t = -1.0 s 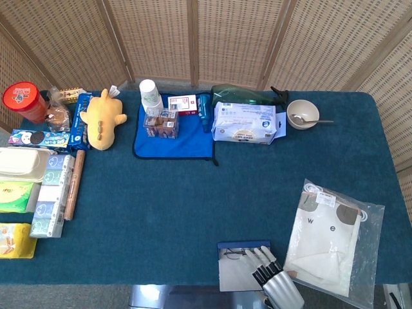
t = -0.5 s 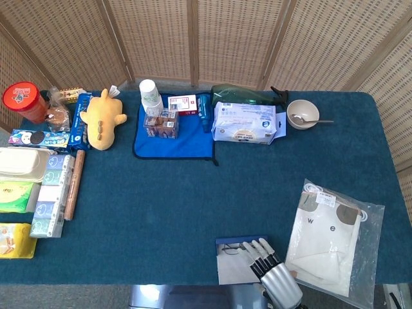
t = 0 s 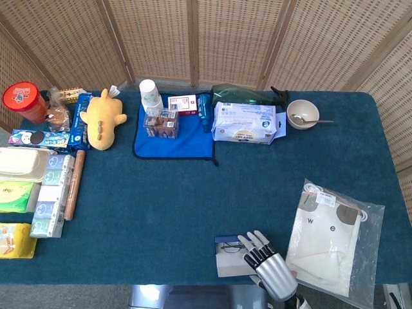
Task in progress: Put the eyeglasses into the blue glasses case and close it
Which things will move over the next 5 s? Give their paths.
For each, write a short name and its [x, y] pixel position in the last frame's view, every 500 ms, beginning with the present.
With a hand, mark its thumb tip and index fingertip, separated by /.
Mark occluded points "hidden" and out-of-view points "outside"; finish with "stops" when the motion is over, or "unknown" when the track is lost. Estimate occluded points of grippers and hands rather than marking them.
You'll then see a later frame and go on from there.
blue glasses case: [241, 256] [241, 252] [239, 250] [235, 247] [231, 242] [230, 240] [230, 238] stops
black-framed eyeglasses: [240, 247] [240, 246] [238, 243] [234, 241] [230, 239] [229, 239] hidden hidden hidden hidden hidden
right robot hand: [248, 274]/[238, 236] [244, 268]/[231, 238] [241, 267]/[236, 239] [237, 263]/[224, 238] [231, 250]/[219, 225] [228, 241]/[215, 215] [227, 236]/[213, 212] [227, 238]/[210, 219] [232, 247]/[212, 225] stops

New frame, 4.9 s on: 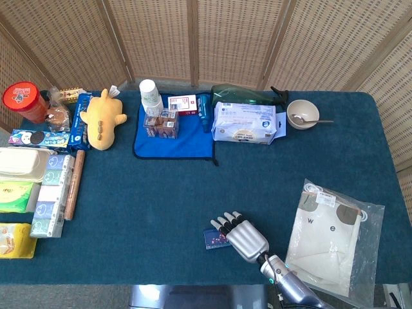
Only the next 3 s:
blue glasses case: [229, 237] [228, 236] [229, 210] [231, 198] stops
right robot hand: [230, 244]/[211, 221] [231, 244]/[213, 227] [233, 220]/[215, 200] [235, 207]/[217, 183] [248, 206]/[231, 176] [281, 210]/[270, 177] [317, 226]/[313, 193]

